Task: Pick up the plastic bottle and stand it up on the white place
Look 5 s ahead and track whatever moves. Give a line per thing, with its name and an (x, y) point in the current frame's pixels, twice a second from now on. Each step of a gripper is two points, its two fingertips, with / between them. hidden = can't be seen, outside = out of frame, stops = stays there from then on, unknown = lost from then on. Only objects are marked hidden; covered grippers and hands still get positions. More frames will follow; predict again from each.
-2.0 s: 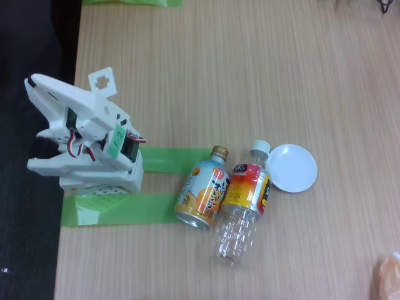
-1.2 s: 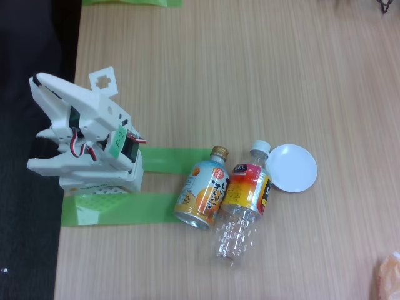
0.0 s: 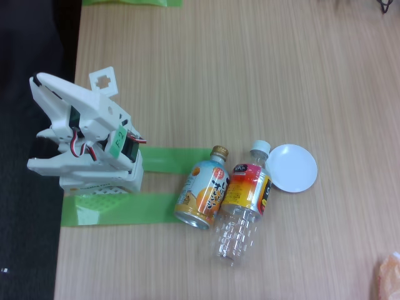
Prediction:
gripper: (34, 75)/(33, 75) (42, 62)/(40, 62) outside (102, 12)/outside (264, 33)/(264, 6) (233, 27)/(248, 11) (230, 54)/(249, 47) (241, 93)/(261, 91) (240, 116)/(259, 116) (244, 117)/(264, 117) (251, 126)/(270, 127)

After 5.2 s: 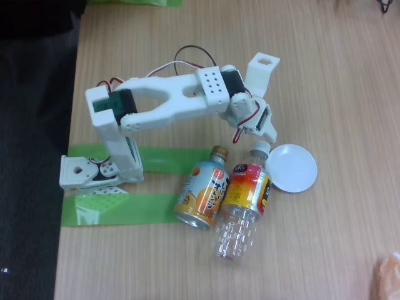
gripper: (249, 131)/(267, 132) (253, 146)/(271, 149) (253, 153)/(271, 156) (253, 153)/(271, 156) (253, 153)/(271, 156) (253, 153)/(271, 156) (251, 147)/(269, 148) (246, 152)/(263, 155) (246, 154)/(264, 157) (254, 155)/(271, 159) (253, 155)/(266, 157)

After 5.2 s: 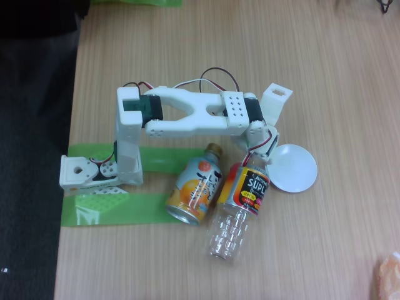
clear plastic bottle with white cap: (240, 202) (239, 193) (238, 185) (241, 161) (251, 113) (260, 66) (285, 85) (311, 104) (315, 117) (314, 128) (314, 137)
orange and blue metal bottle: (196, 186) (198, 187) (200, 189) stops
gripper: (253, 155)/(263, 157) (254, 152)/(264, 153) (263, 134)/(273, 135) (265, 92)/(275, 93) outside outside (310, 6)/(319, 12) (353, 33)/(360, 42) (370, 83)/(375, 92) (363, 91)/(368, 101) (363, 91)/(368, 101)

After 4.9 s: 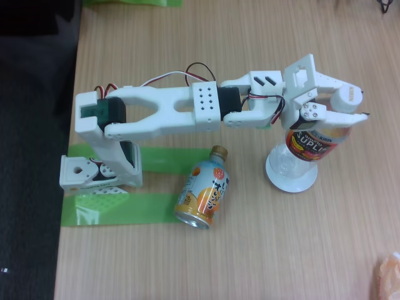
clear plastic bottle with white cap: (314, 137) (301, 123) (288, 125) (294, 124) (299, 124) (303, 125) (304, 127) (303, 130) stops
gripper: (363, 91)/(368, 101) (343, 74)/(348, 84) (326, 74)/(331, 83) (341, 70)/(346, 79) (336, 60)/(342, 68) (341, 67)/(347, 74) (340, 69)/(346, 76) (336, 75)/(342, 82) (337, 78)/(343, 85) stops

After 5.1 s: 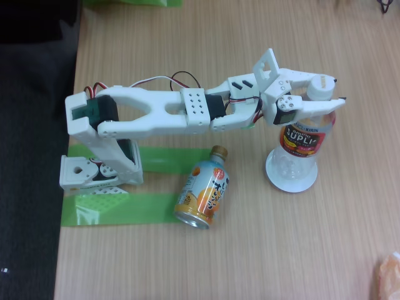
clear plastic bottle with white cap: (302, 131) (301, 133) (301, 133) (301, 131) (302, 130) (307, 131) (309, 140) (309, 141) (309, 141) (310, 146) (311, 149)
gripper: (338, 79)/(343, 86) (336, 81)/(342, 88) (336, 81)/(342, 88) (336, 81)/(342, 88) (336, 81)/(342, 88) (343, 87)/(348, 94) (346, 95)/(351, 103) (346, 96)/(351, 104) (346, 96)/(351, 104) (346, 96)/(354, 109) (346, 97)/(358, 116)

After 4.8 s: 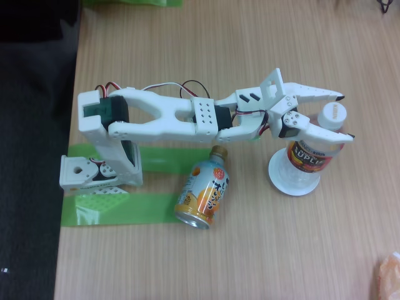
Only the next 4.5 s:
gripper: (346, 97)/(358, 116) (346, 98)/(358, 117) (334, 96)/(344, 116) (290, 69)/(292, 89) (233, 72)/(205, 57) (205, 84)/(179, 48) (176, 77)/(157, 38) (141, 69)/(132, 30) (49, 56)/(46, 21) (54, 61)/(37, 32)

